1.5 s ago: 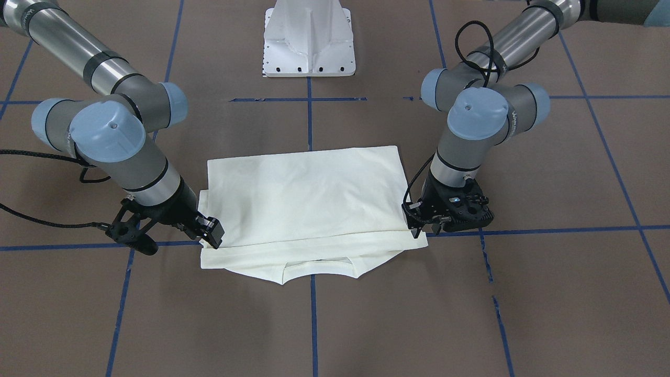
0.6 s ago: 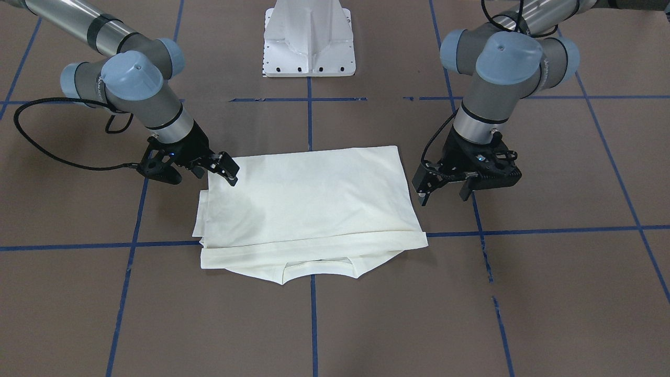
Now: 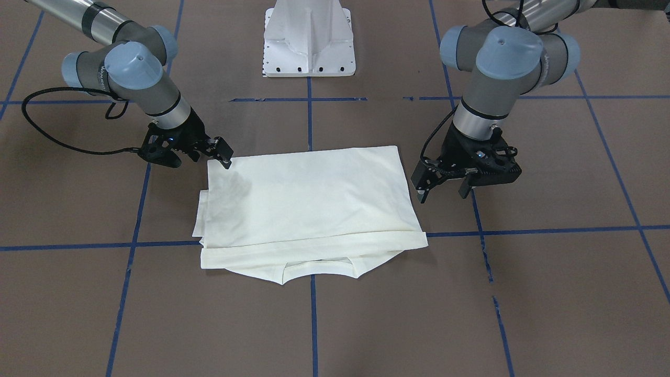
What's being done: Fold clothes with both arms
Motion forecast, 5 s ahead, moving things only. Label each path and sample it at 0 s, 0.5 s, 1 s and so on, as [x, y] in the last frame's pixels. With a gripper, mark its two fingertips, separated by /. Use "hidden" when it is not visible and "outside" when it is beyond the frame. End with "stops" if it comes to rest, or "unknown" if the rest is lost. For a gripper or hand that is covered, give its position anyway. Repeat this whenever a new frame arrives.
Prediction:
white T-shirt: [311, 214] [299, 201] [287, 188] [275, 174] [258, 151] [250, 140] [250, 140] [250, 140] [250, 140] [253, 140] [259, 145]
robot's left gripper: [460, 197]/[421, 201] [460, 197]/[421, 201] [459, 197]/[421, 201] [456, 195]/[417, 199] [439, 187]/[403, 191] [423, 177]/[388, 182] [373, 131]/[344, 137] [354, 110]/[330, 117] [353, 114]/[333, 120] [348, 119]/[341, 121] [353, 126]/[352, 127]
robot's right gripper: [228, 167]/[199, 160] [224, 166]/[208, 162] [214, 160]/[213, 160] [202, 108]/[202, 108] [198, 72]/[196, 72] [206, 62]/[193, 61] [203, 80]/[173, 77] [198, 87]/[168, 85] stops

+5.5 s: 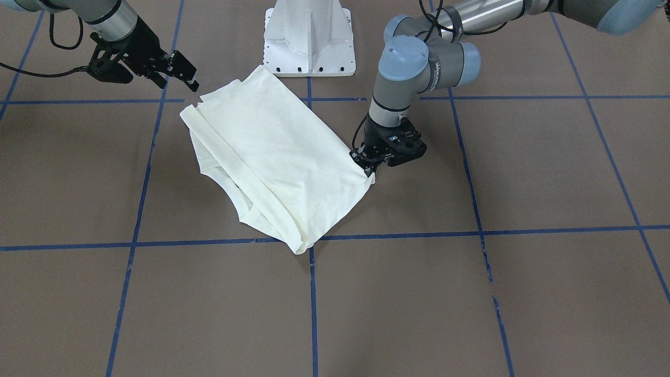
white T-shirt: [275, 160] [285, 176] [295, 192] [301, 202] [306, 207] [310, 211] stops
robot's left gripper: [369, 173]/[367, 173] [376, 226]/[375, 226] [362, 265]/[360, 265] [363, 273]/[362, 274] [367, 278]/[366, 278] [373, 283]/[372, 283] [393, 288]/[373, 292] [419, 261]/[381, 266] [432, 200]/[392, 199] [428, 172]/[388, 168] [425, 169]/[386, 165]
robot's right gripper: [197, 90]/[167, 87] [193, 95]/[164, 92] [194, 99]/[165, 95] [195, 101]/[166, 97] [199, 104]/[169, 100] [202, 106]/[173, 103] [208, 109]/[178, 105] [221, 120]/[190, 115] [262, 123]/[228, 117] [284, 123]/[250, 119] [280, 121]/[246, 118]

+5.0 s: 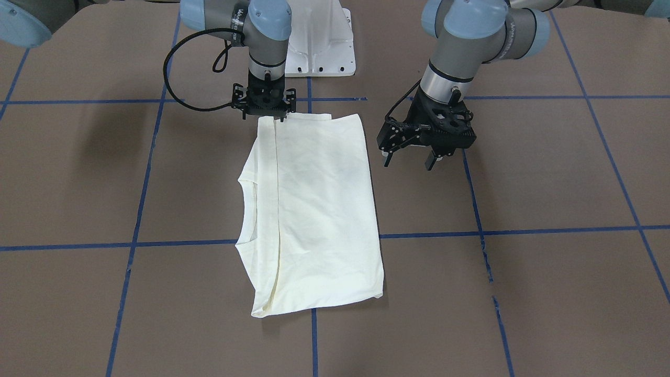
robot's left gripper: [425, 169]/[386, 165] [421, 168]/[382, 164] [420, 167]/[381, 163] [418, 165]/[380, 161] [415, 164]/[377, 159] [414, 163]/[376, 158] [403, 154]/[367, 152] [368, 121]/[341, 127] [364, 116]/[342, 124] [362, 122]/[351, 126] [359, 121]/[352, 123]
robot's right gripper: [280, 120]/[246, 118] [278, 122]/[244, 121] [275, 124]/[241, 123] [268, 128]/[234, 127] [249, 134]/[215, 133] [230, 131]/[193, 130] [242, 124]/[203, 124] [255, 111]/[216, 114] stops

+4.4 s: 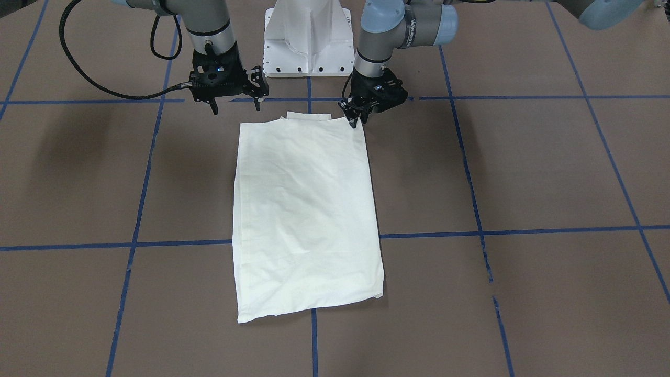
robot's right gripper: [257, 110]/[219, 113] [256, 111]/[218, 114] [256, 111]/[218, 114] [264, 110]/[227, 110] [283, 116]/[251, 109] [282, 128]/[253, 117] stops

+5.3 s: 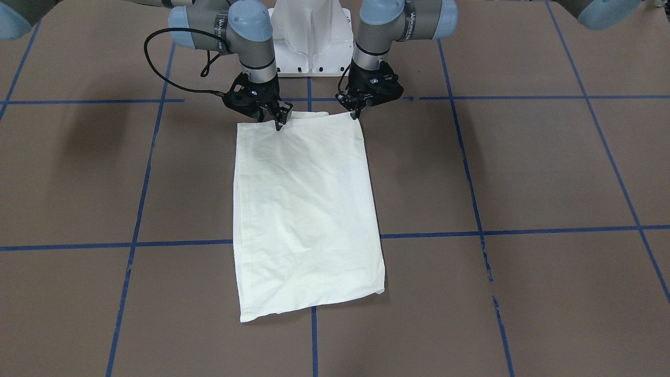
white T-shirt: [307, 214] [306, 211] [306, 209] [307, 195] [310, 170] [311, 172] [312, 182] [313, 202] [315, 208] stops
robot's left gripper: [354, 118]/[353, 118] [354, 118]/[353, 118] [354, 117]/[353, 118] [347, 100]/[346, 100] [349, 70]/[349, 70] [350, 74]/[349, 74] [359, 108]/[358, 108] [370, 152]/[369, 152] [372, 185]/[371, 185] [376, 205]/[375, 205] [388, 218]/[377, 219]
robot's right gripper: [279, 129]/[262, 122] [274, 126]/[272, 125] [277, 124]/[276, 123] [279, 105]/[278, 105] [279, 85]/[279, 85] [278, 99]/[277, 99] [276, 141]/[275, 140] [283, 191]/[282, 190] [291, 221]/[290, 221] [289, 228]/[289, 228] [304, 239]/[283, 232]

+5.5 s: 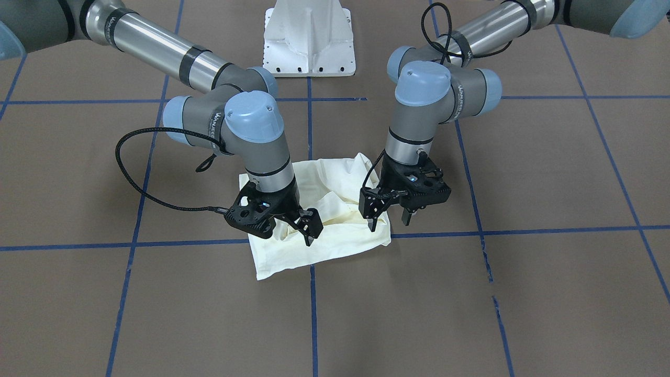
white T-shirt: [315, 214] [315, 214] [315, 214] [315, 214] [315, 214] [315, 214] [315, 214] [315, 214] [315, 214] [320, 208] [327, 199]
robot's left gripper: [414, 228]/[375, 233] [421, 229]/[381, 234] [422, 229]/[382, 234] [422, 229]/[383, 234] [421, 227]/[381, 232] [420, 223]/[382, 226] [392, 195]/[359, 193] [372, 181]/[340, 176] [359, 174]/[328, 167] [352, 162]/[322, 154] [367, 151]/[337, 144]
robot's right gripper: [310, 241]/[275, 228] [320, 229]/[287, 215] [331, 232]/[298, 217] [321, 252]/[287, 238] [292, 277]/[255, 265] [279, 297]/[238, 287] [256, 302]/[210, 292] [240, 305]/[192, 295] [236, 306]/[189, 296] [231, 309]/[184, 299] [230, 310]/[182, 300]

